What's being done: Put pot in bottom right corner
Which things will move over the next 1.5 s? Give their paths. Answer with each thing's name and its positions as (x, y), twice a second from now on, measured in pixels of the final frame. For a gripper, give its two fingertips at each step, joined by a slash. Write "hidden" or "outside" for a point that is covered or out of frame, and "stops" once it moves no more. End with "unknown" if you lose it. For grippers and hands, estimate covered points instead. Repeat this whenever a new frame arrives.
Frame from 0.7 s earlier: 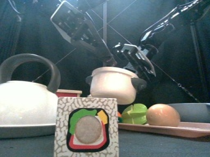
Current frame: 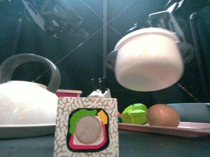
white pot with gray handles: (149, 59) (199, 72) hidden hidden
left gripper: (81, 21)/(88, 35) (69, 24)/(76, 39) (68, 26)/(75, 42) (67, 29)/(73, 45)

